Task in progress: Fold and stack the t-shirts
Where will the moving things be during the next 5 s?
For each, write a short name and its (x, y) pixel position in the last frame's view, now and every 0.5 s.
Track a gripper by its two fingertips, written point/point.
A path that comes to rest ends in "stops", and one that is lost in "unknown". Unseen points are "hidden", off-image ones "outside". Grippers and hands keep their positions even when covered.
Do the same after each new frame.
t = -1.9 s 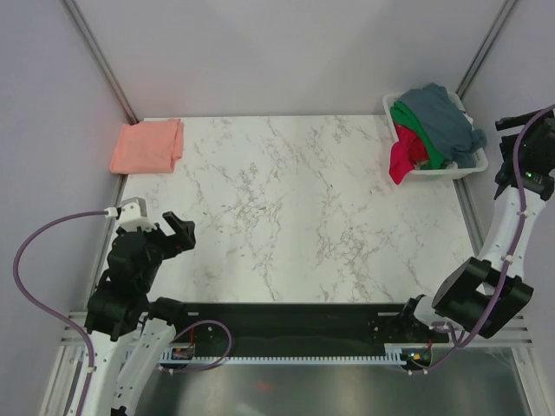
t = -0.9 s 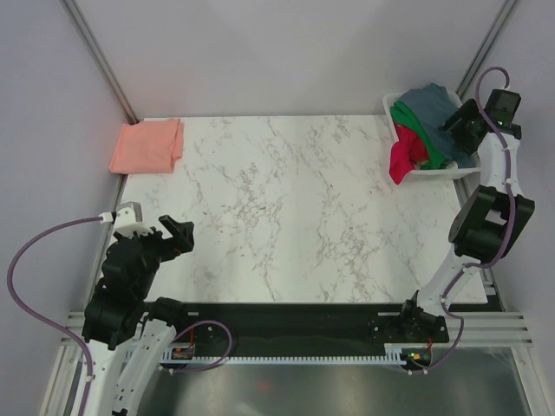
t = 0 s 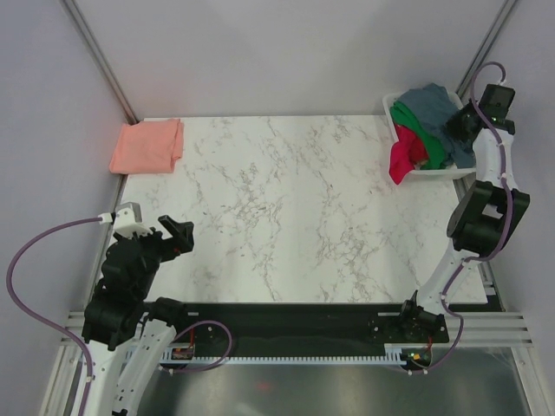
blue-gray t-shirt: (442, 121) (427, 127) (427, 129) (427, 129) (428, 128) (431, 123) (439, 98) (438, 88) (434, 103) (361, 246) (358, 271)
robot's left gripper: (161, 230)/(190, 222) (161, 231)/(190, 223) (161, 231)/(190, 223) (160, 232)/(189, 223) (159, 232)/(188, 223) (159, 232)/(188, 223) (159, 232)/(188, 223) (159, 232)/(188, 223) (158, 232)/(187, 222) (174, 229)/(203, 223) (239, 251)/(262, 254)
robot's right gripper: (442, 126)/(442, 126) outside (411, 62)/(438, 76) (359, 136)/(386, 143) (362, 152)/(386, 162) (380, 147)/(380, 147) (425, 57)/(425, 57) outside outside (415, 134)/(415, 134) (409, 192)/(409, 192)

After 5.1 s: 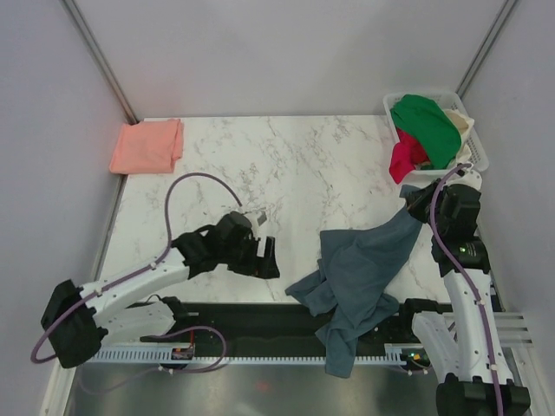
blue-gray t-shirt: (358, 276) (356, 281) (356, 281) (318, 236) (325, 251) (323, 231) (304, 236) (308, 250) (312, 209) (310, 201) (306, 201)
robot's left gripper: (254, 269)/(278, 274) (274, 289)/(294, 295) (293, 287)/(293, 287) (255, 184)/(255, 184) (205, 186)/(205, 186) (189, 174)/(189, 174) (81, 169)/(81, 169) (193, 95)/(193, 95) (218, 125)/(239, 142) (229, 163)/(258, 168) (259, 219)/(283, 220)
robot's right gripper: (407, 194)/(407, 194) (401, 208)/(401, 208) (398, 213)/(398, 213) (424, 169)/(424, 169) (449, 197)/(449, 197) (414, 168)/(414, 168) (484, 231)/(484, 231) (430, 113)/(430, 113) (374, 143)/(397, 158) (350, 182)/(373, 193) (332, 199)/(355, 208)

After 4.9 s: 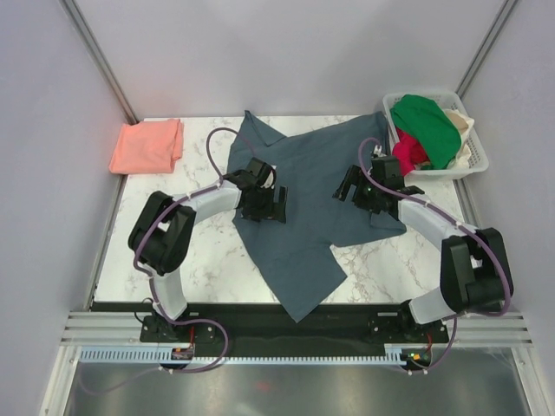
blue-gray t-shirt: (310, 201) (278, 197) (271, 199) stops
robot's left gripper: (259, 220)/(284, 221) (211, 214)/(236, 209) (205, 203)/(234, 201) (201, 222)/(230, 222) (203, 220)/(231, 220) (205, 221)/(232, 221) (208, 222)/(235, 223) stops
robot's right gripper: (334, 196)/(357, 204) (328, 207)/(349, 216) (315, 218)/(338, 223) (308, 234)/(318, 234) (316, 237)/(316, 237) (346, 224)/(346, 224) (334, 233)/(359, 236) (312, 231)/(327, 231) (312, 234)/(319, 234) (316, 234)/(316, 234) (338, 227)/(338, 227)

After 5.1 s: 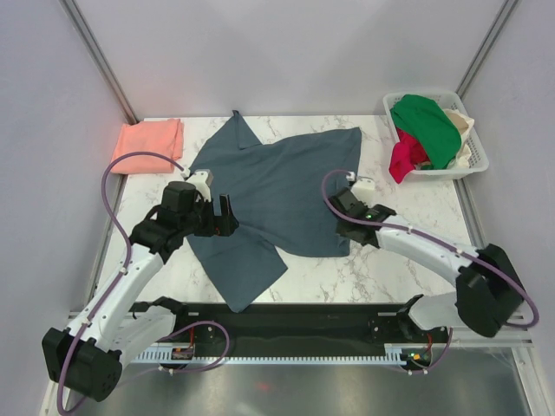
blue-gray t-shirt: (270, 199) (281, 201) (281, 201) (281, 201) (281, 201) (281, 201) (282, 199) (282, 199) (284, 200) (289, 203) (287, 197)
robot's left gripper: (210, 222)/(237, 223) (215, 229)/(242, 230) (228, 292)/(253, 293) (222, 313)/(248, 312) (237, 305)/(250, 304) (243, 299)/(243, 299) (237, 280)/(237, 280) (233, 281)/(233, 281) (227, 272)/(227, 272) (223, 253)/(223, 253) (221, 203)/(221, 203)
robot's right gripper: (348, 227)/(348, 227) (385, 240)/(408, 259) (371, 235)/(395, 251) (365, 235)/(389, 249) (364, 236)/(388, 249) (363, 236)/(388, 249) (373, 241)/(393, 258) (377, 250)/(381, 254) (388, 244)/(388, 244) (394, 246)/(394, 246) (390, 207)/(390, 207)

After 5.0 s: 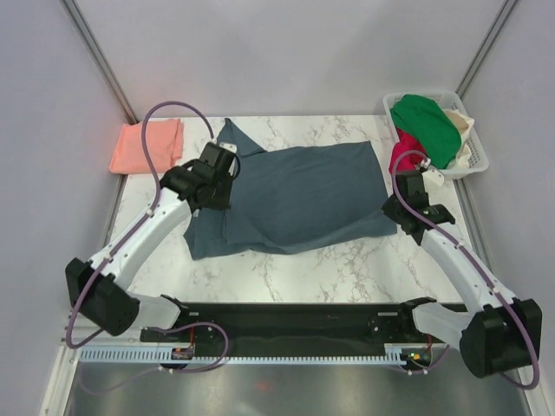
blue-gray t-shirt: (287, 196) (288, 189) (288, 189) (288, 189) (288, 189) (290, 193) (295, 214) stops
robot's left gripper: (221, 203)/(221, 203) (225, 178)/(225, 178) (196, 170)/(219, 169) (192, 240)/(211, 226) (197, 234)/(205, 224) (191, 226)/(191, 226) (181, 243)/(191, 226) (204, 172)/(215, 162) (248, 169)/(256, 164) stops
robot's right gripper: (390, 207)/(390, 207) (391, 200)/(391, 200) (388, 177)/(406, 191) (385, 220)/(404, 236) (389, 221)/(391, 224) (402, 231)/(402, 231) (403, 235)/(418, 257) (406, 213)/(425, 233) (399, 211)/(418, 230) stops

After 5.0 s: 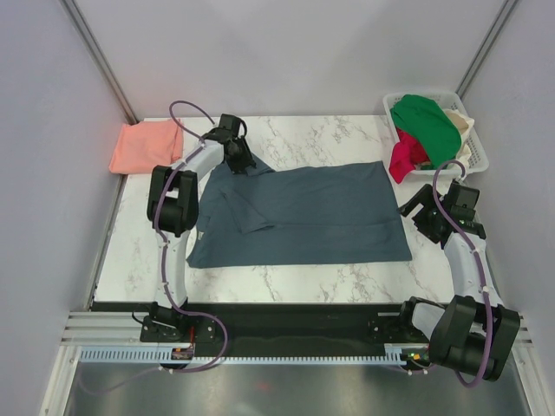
robot's left gripper: (247, 171)/(256, 167) (257, 168)/(257, 168) (250, 157)/(250, 157) (249, 167)/(249, 167) (252, 174)/(252, 174) (247, 179)/(257, 175) (210, 192)/(219, 186) (215, 185)/(222, 180) (220, 175)/(220, 175) (220, 157)/(220, 157) (216, 165)/(216, 165)
robot's right gripper: (399, 209)/(418, 227) (399, 209)/(416, 226) (384, 169)/(402, 182) (361, 148)/(378, 155) (371, 161)/(385, 165) (379, 162)/(379, 162) (378, 161)/(378, 161) (377, 161)/(377, 161) (377, 161)/(377, 161) (379, 160)/(379, 160) (386, 168)/(386, 168)

